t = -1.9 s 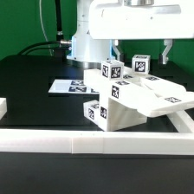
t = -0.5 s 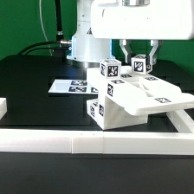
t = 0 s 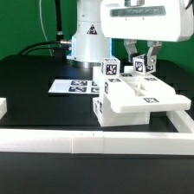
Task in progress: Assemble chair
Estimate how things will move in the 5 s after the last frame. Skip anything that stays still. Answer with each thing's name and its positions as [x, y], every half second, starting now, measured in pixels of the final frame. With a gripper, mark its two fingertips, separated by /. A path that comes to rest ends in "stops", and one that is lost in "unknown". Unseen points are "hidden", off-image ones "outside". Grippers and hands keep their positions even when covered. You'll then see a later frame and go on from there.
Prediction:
white tagged cube nut: [144, 64] [146, 65] [147, 65] [149, 65] [149, 65] [149, 65] [149, 65] [149, 65] [148, 65] [151, 65] [153, 65]
gripper: [136, 63]/[147, 64] [140, 63]/[147, 65] [138, 61]/[154, 65] [134, 61]/[161, 64] [139, 63]/[172, 63] [135, 66]/[169, 64] [135, 66]/[163, 64] [142, 66]/[156, 65] [141, 65]/[156, 65] [146, 65]/[159, 66] [150, 65]/[160, 66]

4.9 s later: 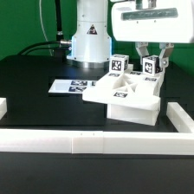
white chair assembly: [131, 93] [131, 93] [131, 93] [131, 93] [131, 93] [132, 93] [134, 92] [138, 92] [153, 95] [157, 96] [157, 96]
white tagged cube nut: [152, 65] [156, 66] [156, 66] [156, 66] [156, 66] [157, 66] [160, 66] [163, 66] [170, 67] stops
gripper: [149, 65]/[160, 66] [148, 63]/[169, 65] [145, 63]/[177, 63] [139, 64]/[175, 62] [142, 66]/[175, 64] [151, 66]/[166, 65] [151, 65]/[166, 65] [156, 65]/[170, 66] [164, 66]/[175, 66] [158, 64]/[185, 65] [154, 64]/[189, 63]

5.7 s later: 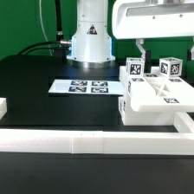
gripper: [151, 60]/[186, 60] [156, 61]/[191, 59] [156, 62]/[187, 57] [156, 65]/[184, 60] [164, 64]/[176, 62] [163, 63]/[177, 62] [163, 62]/[178, 63] [164, 62]/[178, 64] [166, 61]/[177, 64] [168, 61]/[175, 65] [165, 59]/[180, 67]

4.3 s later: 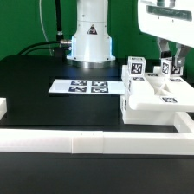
white chair assembly: [158, 95] [156, 95] [156, 95] [156, 95] [156, 95] [156, 96] [157, 96] [157, 95] [157, 94] [157, 94] [156, 100]
white tagged cube nut: [172, 67] [170, 67] [170, 67] [170, 67] [170, 67] [171, 67] [172, 67] [173, 67] [174, 67] [175, 67] [177, 70]
gripper: [167, 61]/[176, 65] [168, 61]/[176, 65] [161, 59]/[184, 66] [156, 60]/[188, 65] [156, 62]/[191, 63] [156, 63]/[190, 62] [166, 63]/[181, 63] [166, 63]/[181, 63] [166, 62]/[180, 64] [171, 62]/[182, 64] [163, 61]/[190, 64]

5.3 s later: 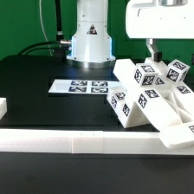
white chair assembly: [156, 103] [156, 103] [156, 103] [152, 99] [148, 95] [148, 95] [148, 95] [147, 95] stops
white tagged cube nut: [178, 71] [178, 71] [178, 71] [168, 67] [160, 65] [159, 65] [159, 65] [158, 65] stops
gripper: [160, 62]/[192, 63] [159, 62]/[192, 62] [161, 59]/outside [152, 62]/[185, 62] [140, 69]/[173, 69] [147, 59]/[181, 58] [147, 63]/[180, 61] [148, 66]/[177, 63] [145, 64]/[168, 59] [149, 66]/[169, 61] [150, 66]/[163, 63]

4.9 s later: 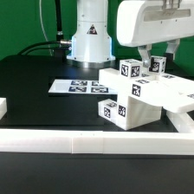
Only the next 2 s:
white tagged cube nut: [157, 65] [158, 65] [159, 65] stops
gripper: [149, 66]/[167, 62] [151, 65]/[160, 63] [152, 65]/[165, 64] [153, 65]/[167, 65] [145, 50]/[179, 49]

